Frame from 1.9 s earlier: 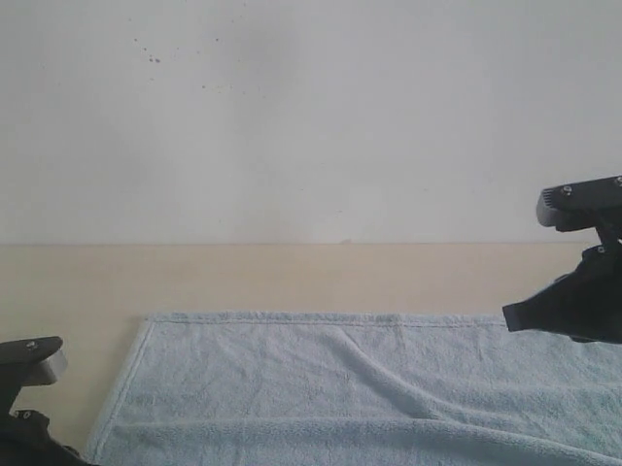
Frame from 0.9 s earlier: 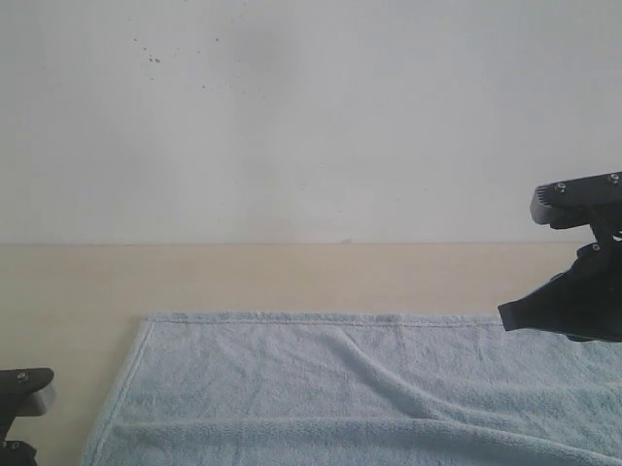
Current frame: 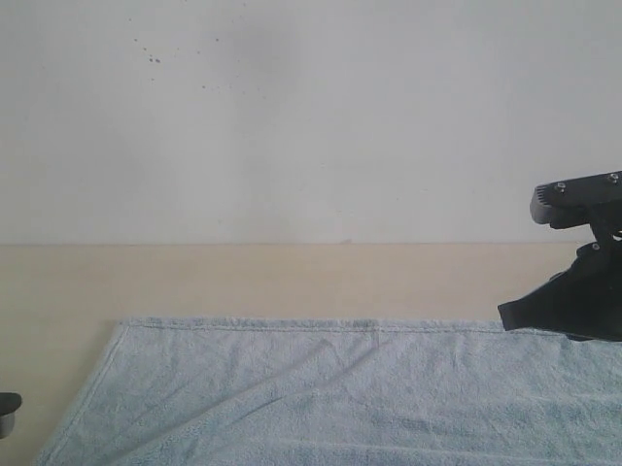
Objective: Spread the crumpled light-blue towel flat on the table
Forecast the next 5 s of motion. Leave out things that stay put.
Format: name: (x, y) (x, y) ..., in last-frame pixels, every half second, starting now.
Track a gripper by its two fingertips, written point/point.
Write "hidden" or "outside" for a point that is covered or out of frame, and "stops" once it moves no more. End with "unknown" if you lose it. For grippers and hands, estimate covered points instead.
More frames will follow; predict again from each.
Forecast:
light-blue towel: (351, 395) (351, 395) (351, 395) (351, 395) (351, 395) (350, 395) (345, 393) (338, 391) stops
robot's left gripper: outside (49, 405)/(53, 405) (129, 322)/(133, 322) (117, 342)/(120, 343) (115, 341)/(118, 342) (147, 340)/(150, 341) (150, 339)/(153, 339) (108, 336)/(110, 336) (156, 323)/(159, 324) (133, 297)/(136, 298) (141, 334)/(143, 335)
robot's right gripper: (543, 317)/(550, 315) (543, 317)/(550, 315) (547, 337)/(554, 336) (545, 341)/(551, 341) (544, 338)/(550, 337) (543, 336)/(550, 335) (538, 329)/(545, 329) (538, 329)/(544, 329) (535, 317)/(541, 317) stops

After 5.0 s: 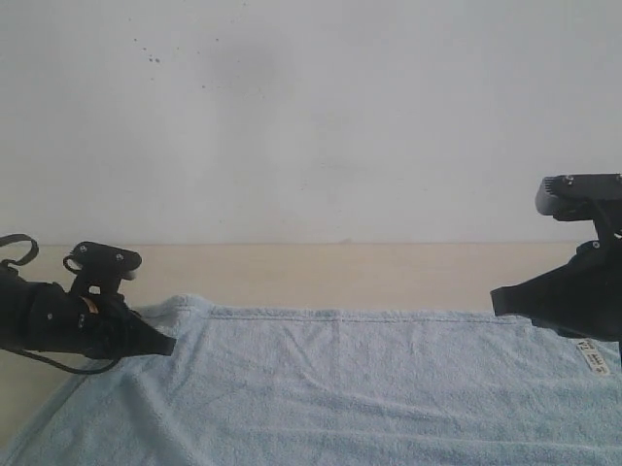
robot's left gripper: (141, 334)/(143, 335) (107, 333)/(110, 334) (102, 289)/(105, 289) (117, 197)/(120, 197) outside outside outside outside outside outside outside
robot's right gripper: (534, 316)/(541, 316) (534, 316)/(541, 315) (532, 306)/(538, 306) (522, 312)/(529, 312) outside outside outside outside outside stops

